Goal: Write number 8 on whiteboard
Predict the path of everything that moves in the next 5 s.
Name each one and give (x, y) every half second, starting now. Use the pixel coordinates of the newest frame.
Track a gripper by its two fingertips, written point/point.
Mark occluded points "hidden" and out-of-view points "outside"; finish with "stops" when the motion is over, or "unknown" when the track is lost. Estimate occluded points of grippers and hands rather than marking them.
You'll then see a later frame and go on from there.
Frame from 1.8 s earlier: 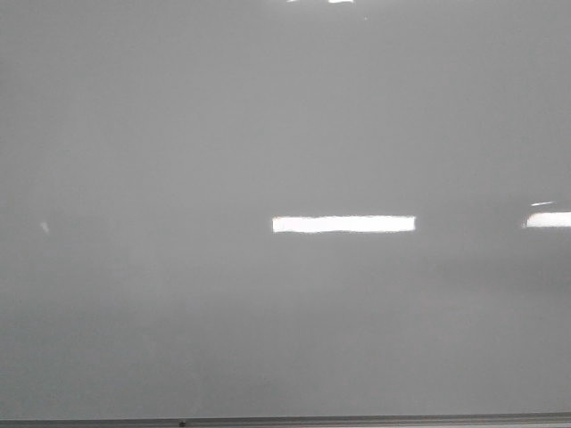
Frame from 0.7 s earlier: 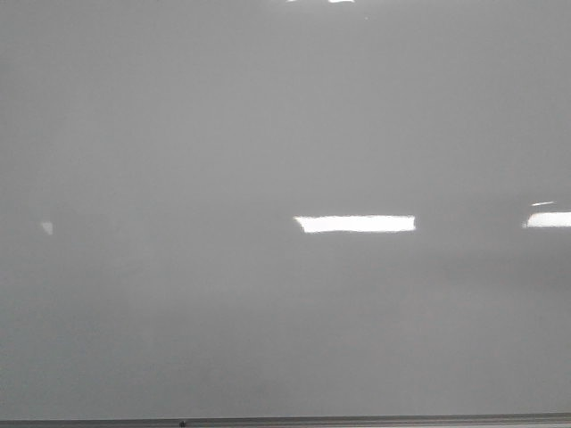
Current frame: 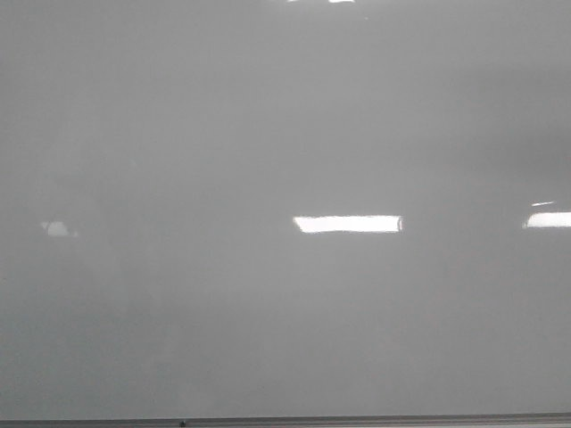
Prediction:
whiteboard marker with red magnet taped on: hidden hidden hidden hidden hidden hidden hidden hidden hidden (190, 76) (244, 103)
robot's left gripper: outside outside outside outside outside outside outside outside outside (146, 128)/(147, 135) (230, 173)/(228, 184)
robot's right gripper: outside outside outside outside outside outside outside outside outside outside (425, 73)/(415, 59)

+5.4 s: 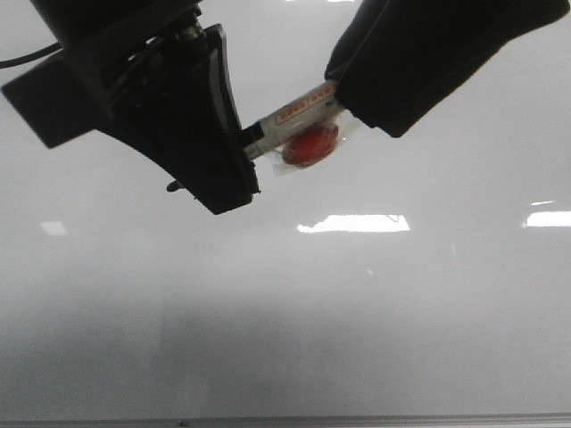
whiteboard marker with red magnet taped on: (285, 123) (287, 126) (438, 65) (517, 5) (470, 15) (459, 59) (451, 62) (428, 29) (433, 27) (464, 68) (459, 73)
robot's left gripper: (237, 171)/(236, 182) (242, 161)/(240, 185) outside/(135, 1) outside outside outside outside outside outside (223, 28)/(224, 47) (375, 97)/(400, 127)
robot's right gripper: (354, 92)/(354, 81) (352, 88)/(353, 81) (505, 20)/(508, 15) outside outside (456, 37)/(473, 38) (435, 110)/(452, 109) (472, 18)/(490, 19) outside outside/(561, 24) (568, 20)/(557, 19)

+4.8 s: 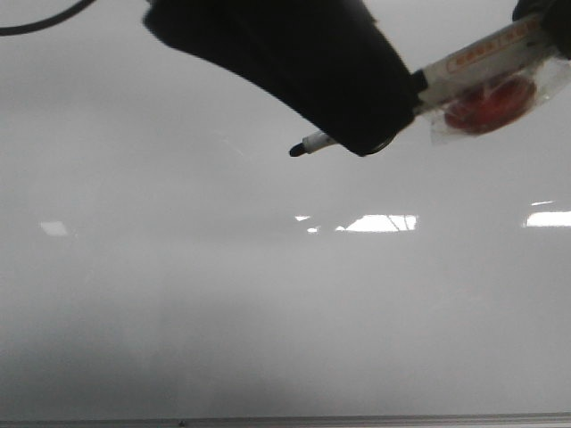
whiteboard marker with red magnet taped on: (459, 73) (459, 74) (395, 63) (153, 12) hidden hidden hidden hidden hidden hidden hidden
robot's left gripper: (355, 72)/(375, 100) (383, 115)/(400, 137) (366, 125)/(372, 134) outside outside outside outside outside outside outside outside
robot's right gripper: (568, 20)/(557, 19) (568, 20)/(557, 19) outside outside stops

